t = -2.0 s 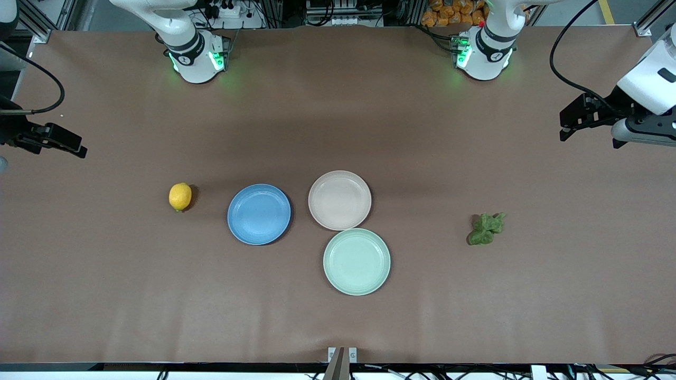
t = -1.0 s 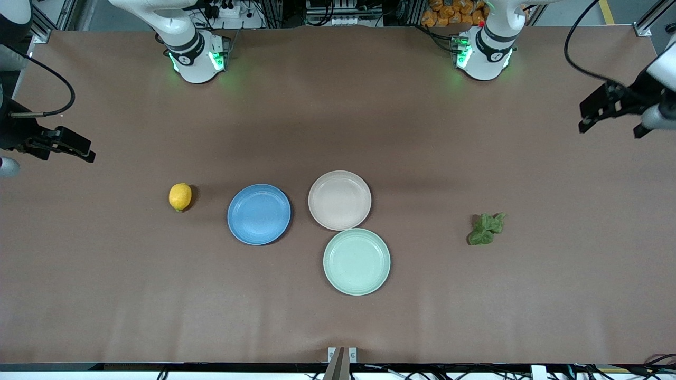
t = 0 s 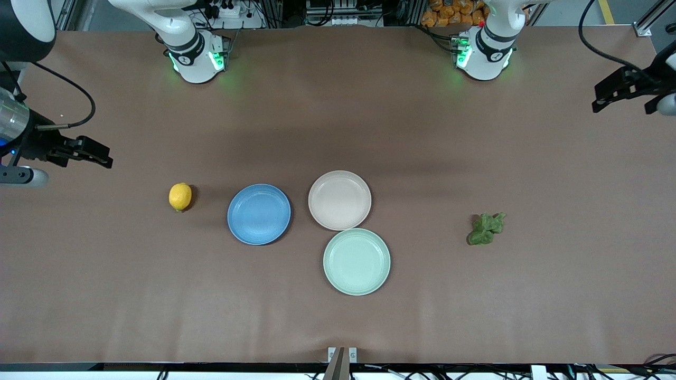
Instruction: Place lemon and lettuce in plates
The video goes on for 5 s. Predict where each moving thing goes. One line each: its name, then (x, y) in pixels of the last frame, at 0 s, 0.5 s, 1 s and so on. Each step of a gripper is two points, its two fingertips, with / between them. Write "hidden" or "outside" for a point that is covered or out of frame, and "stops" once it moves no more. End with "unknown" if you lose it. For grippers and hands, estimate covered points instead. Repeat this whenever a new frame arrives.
robot's left gripper: (596, 109)/(644, 110) (577, 128)/(621, 131) (545, 157)/(587, 162) (521, 187)/(559, 192) (517, 202)/(553, 207) (508, 207)/(544, 212) (498, 219)/(531, 224) (487, 217)/(519, 223) (473, 216)/(502, 224) (471, 218)/(499, 227) (472, 222)/(496, 229)
robot's right gripper: (69, 163)/(110, 164) (71, 171)/(111, 173) (61, 169)/(102, 171) (48, 159)/(90, 162) (48, 155)/(90, 158) (54, 149)/(95, 151) (48, 149)/(90, 152) (47, 149)/(89, 152) (45, 151)/(87, 154) stops

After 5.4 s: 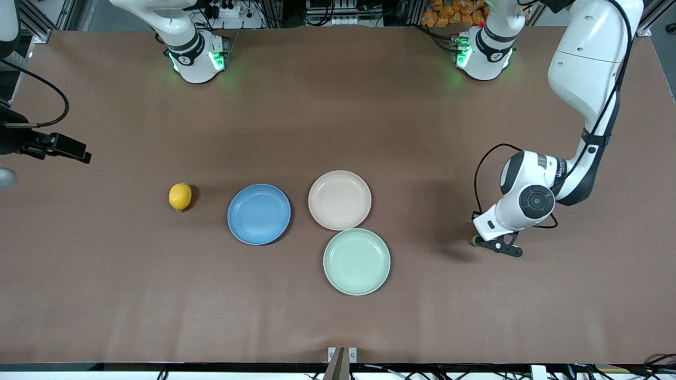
green lettuce leaf: (486, 228) (477, 234) (468, 240) (459, 244) (448, 244) (422, 235) (380, 218) (342, 203) (332, 199) stops
robot's left gripper: (483, 227)/(489, 229) (487, 237)/(488, 237) (469, 237)/(470, 237) (455, 239)/(456, 238) (446, 238)/(447, 238) (421, 230)/(422, 230) (365, 204)/(366, 204) (333, 189)/(339, 189) (331, 194)/(356, 193) (375, 230)/(404, 227) (416, 237)/(446, 231)
robot's right gripper: (47, 155)/(88, 159) (56, 156)/(96, 160) (72, 165)/(110, 168) (88, 176)/(124, 180) (110, 197)/(143, 200) (132, 202)/(162, 205) (150, 197)/(178, 199) (157, 197)/(184, 199) (164, 199)/(190, 201) (174, 203)/(191, 203) (174, 203)/(191, 203)

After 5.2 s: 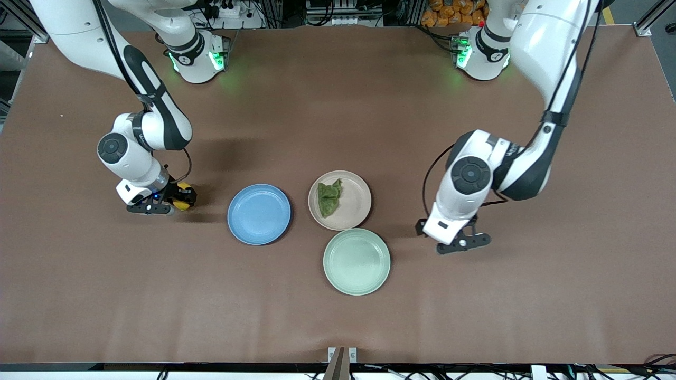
yellow lemon: (181, 196) (180, 197) (185, 202) (210, 208) (243, 214) (245, 216) stops
robot's left gripper: (427, 234)/(458, 227) (450, 199)/(482, 196) (467, 171)/(500, 168) (501, 179)/(541, 176) (526, 151)/(570, 154) (541, 135)/(589, 142) stops
robot's right gripper: (174, 203)/(191, 203) (175, 203)/(192, 204) (173, 209)/(192, 209) (203, 215)/(222, 213) (235, 221)/(252, 220) (242, 223)/(259, 223) (231, 225)/(258, 224) (198, 226)/(229, 227) (152, 229)/(184, 233) (102, 221)/(136, 222) (74, 189)/(110, 188)

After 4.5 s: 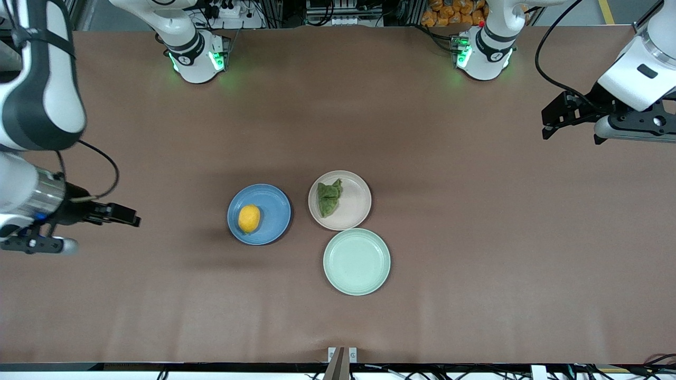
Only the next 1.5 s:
robot's right gripper: (103, 221)/(137, 222) (74, 190)/(110, 188) (66, 159)/(103, 157) (55, 142)/(91, 141)

